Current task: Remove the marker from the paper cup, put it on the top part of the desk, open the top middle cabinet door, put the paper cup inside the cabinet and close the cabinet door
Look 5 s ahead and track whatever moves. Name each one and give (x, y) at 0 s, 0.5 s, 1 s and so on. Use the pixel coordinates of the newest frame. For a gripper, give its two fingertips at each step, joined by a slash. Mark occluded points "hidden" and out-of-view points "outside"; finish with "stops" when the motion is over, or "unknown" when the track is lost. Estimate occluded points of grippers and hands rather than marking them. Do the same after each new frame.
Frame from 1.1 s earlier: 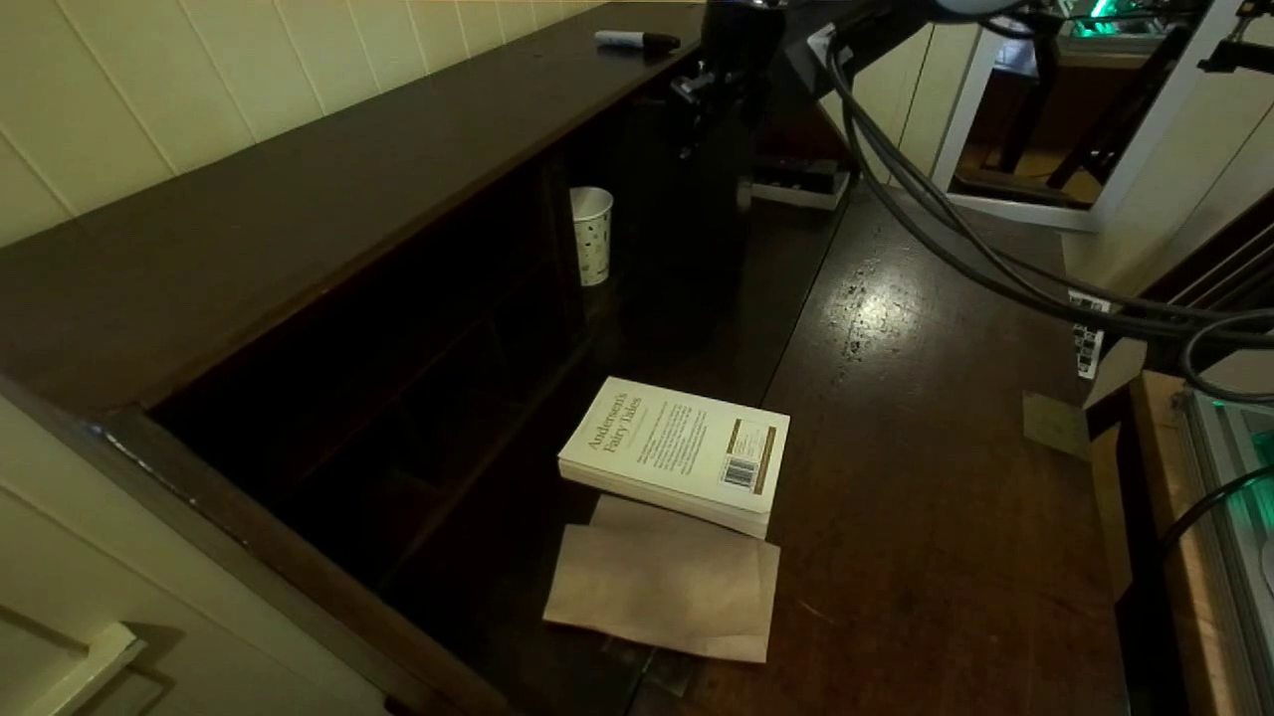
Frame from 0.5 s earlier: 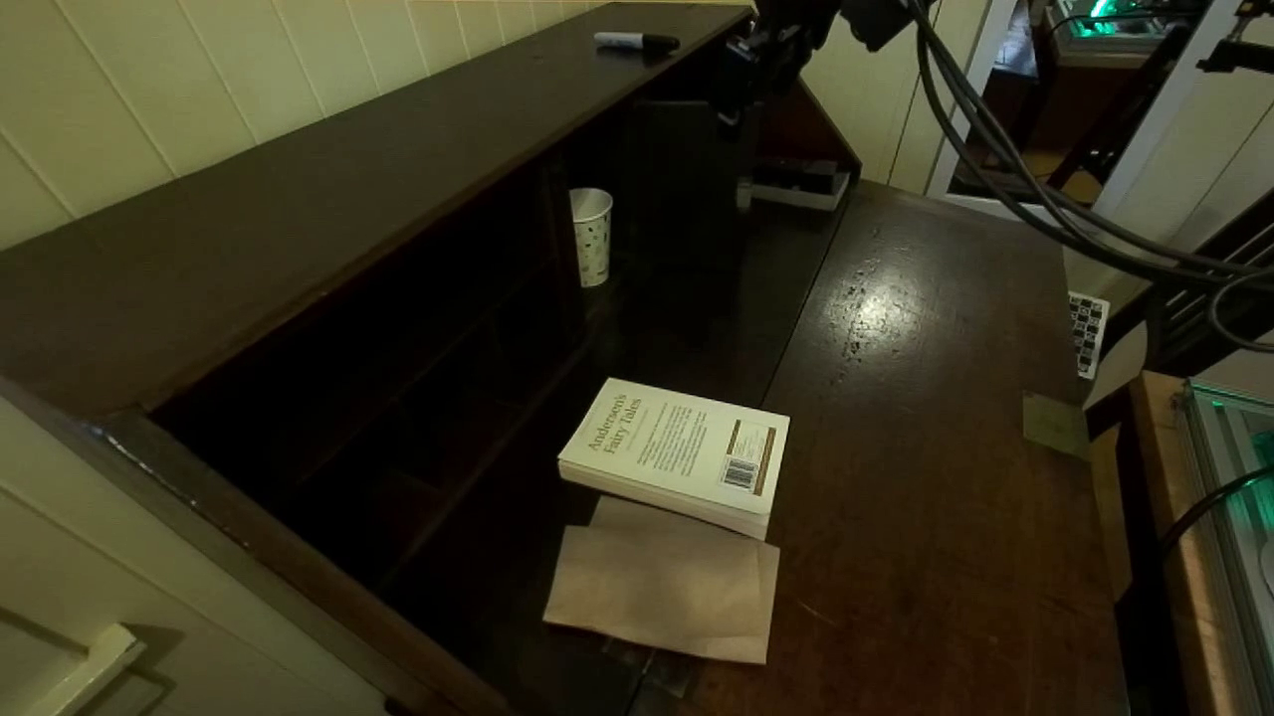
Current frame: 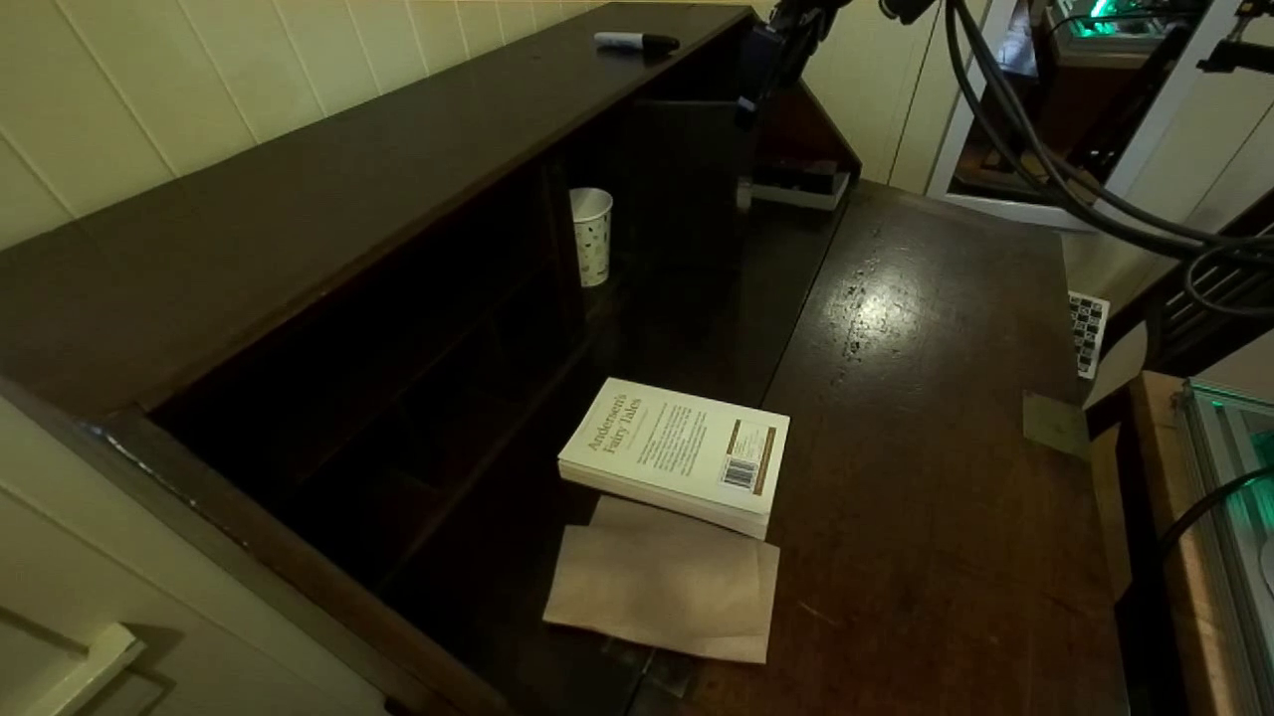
small dark wooden cabinet door: (691, 183) (691, 183) (691, 183) (689, 186) (688, 189) (680, 194) (647, 209) (633, 208) (620, 206) stops
gripper: (784, 86)/(744, 124) (797, 79)/(760, 116) (782, 79)/(746, 115) (747, 97)/(715, 128) (723, 110)/(692, 138) (691, 119)/(664, 147) (654, 141)/(634, 168) (637, 152)/(620, 179) (626, 179)/(607, 209) (601, 187)/(579, 220) (606, 185)/(582, 218)

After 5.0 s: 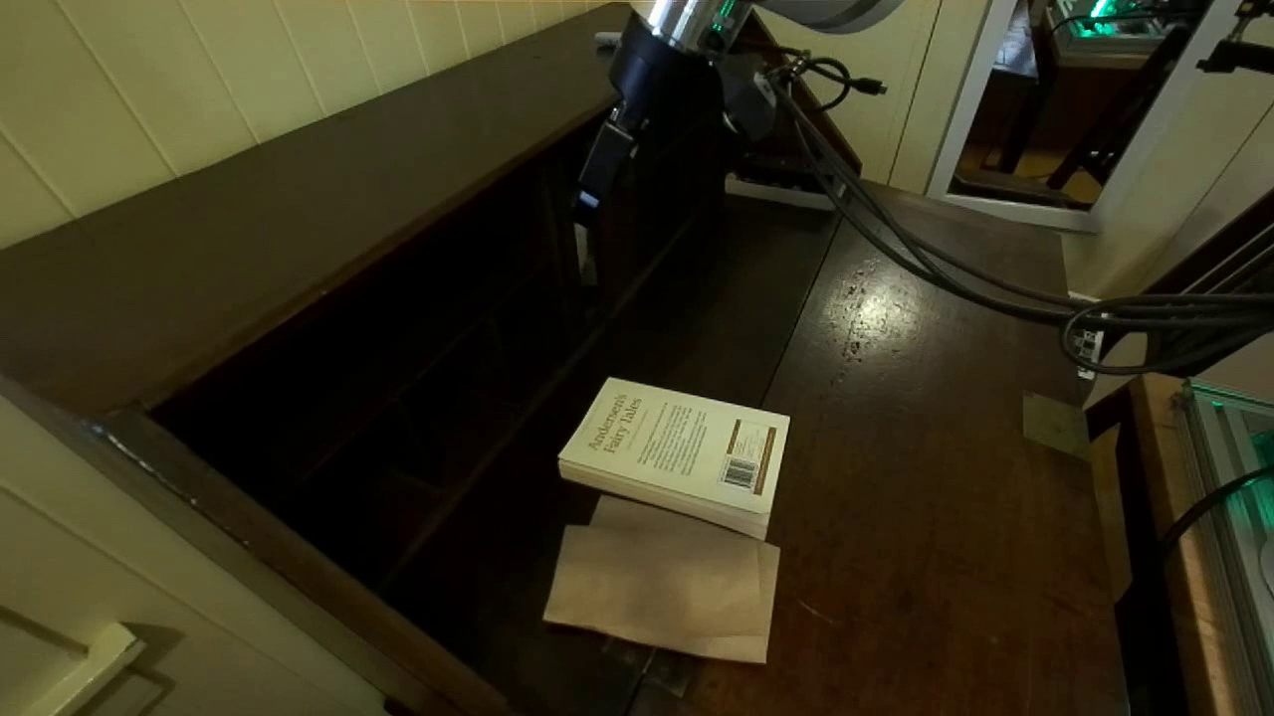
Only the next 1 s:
gripper: (606, 185)/(582, 218) (672, 155)/(641, 192) (722, 128)/(688, 166)

